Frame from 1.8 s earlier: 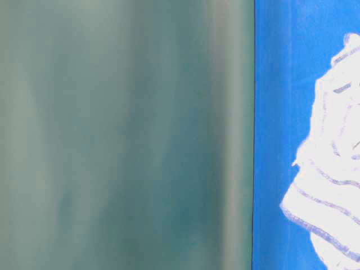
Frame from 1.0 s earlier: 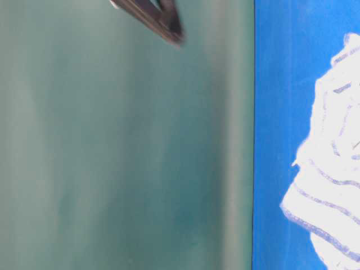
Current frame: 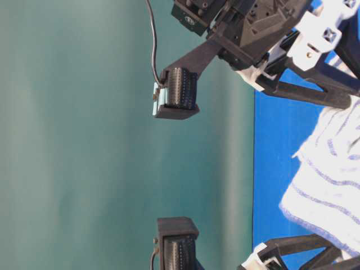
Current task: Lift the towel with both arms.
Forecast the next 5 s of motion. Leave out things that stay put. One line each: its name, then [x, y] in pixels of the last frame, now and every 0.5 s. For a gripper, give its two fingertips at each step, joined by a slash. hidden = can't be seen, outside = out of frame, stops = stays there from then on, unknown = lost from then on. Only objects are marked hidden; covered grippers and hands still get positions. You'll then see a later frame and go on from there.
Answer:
white towel with blue stripes: [334, 170] [317, 169] [270, 169] [122, 175] [57, 177] [154, 173] [252, 170] [328, 168] [330, 168] stops
right gripper: [350, 102]/[359, 93] [320, 104]/[327, 99] [261, 103]/[265, 102] [98, 95]/[102, 94] [8, 89]/[11, 86] [45, 87]/[50, 83] [83, 86]/[89, 80] [147, 83]/[157, 76] [294, 84]/[316, 78] [346, 93]/[359, 88] [355, 96]/[359, 93]
left gripper: [337, 238]/[359, 259] [313, 236]/[325, 247] [254, 235]/[259, 239] [129, 241]/[133, 245] outside outside outside [132, 232]/[143, 241] [288, 230]/[311, 247] [344, 223]/[359, 235] [355, 226]/[359, 232]

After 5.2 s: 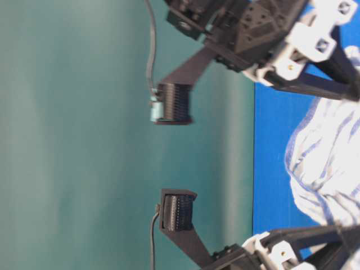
white towel with blue stripes: [332, 169] [264, 161] [79, 168] [40, 179] [115, 149] [337, 113] [338, 115] [338, 115] [338, 117] [338, 119] [288, 126]
right gripper: [358, 97]/[359, 94] [214, 99]/[219, 97] [21, 98]/[26, 94] outside outside outside [107, 72]/[117, 66] [263, 46]/[283, 36] [307, 51]/[318, 44] [352, 56]/[353, 52] [357, 57]/[359, 54]
left gripper: [359, 228]/[359, 232] [216, 229]/[220, 233] [11, 249]/[16, 254] outside outside outside [101, 213]/[111, 221] [247, 194]/[268, 206] [299, 197]/[310, 206] [350, 201]/[352, 207] [358, 206]/[359, 210]

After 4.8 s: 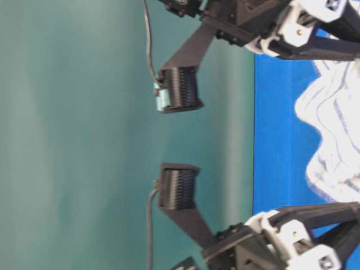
white towel with blue stripes: [338, 119] [209, 137] [81, 154] [21, 147] [17, 144] [251, 120] [329, 143] [334, 148] stops
right gripper: [357, 57]/[359, 54] outside outside outside outside outside [8, 102]/[15, 97] [164, 72]/[180, 66] [310, 49]/[334, 40] [356, 52]/[359, 47] [359, 55]/[359, 52]
left gripper: [358, 206]/[359, 210] outside outside outside outside outside [19, 223]/[24, 229] [158, 210]/[166, 227] [291, 183]/[325, 193] [353, 170]/[359, 181] [359, 182]/[359, 187]

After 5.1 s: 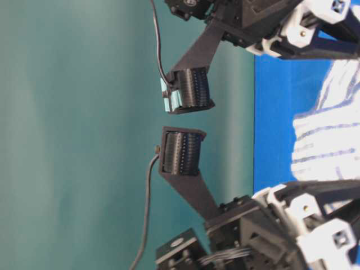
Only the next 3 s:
white towel with blue stripes: [334, 147] [274, 156] [124, 184] [49, 194] [44, 195] [214, 174] [330, 170]
right gripper: [359, 56]/[359, 53] [217, 82]/[222, 80] outside outside outside outside outside
left gripper: [359, 184]/[359, 188] [234, 194]/[241, 196] outside outside outside outside outside

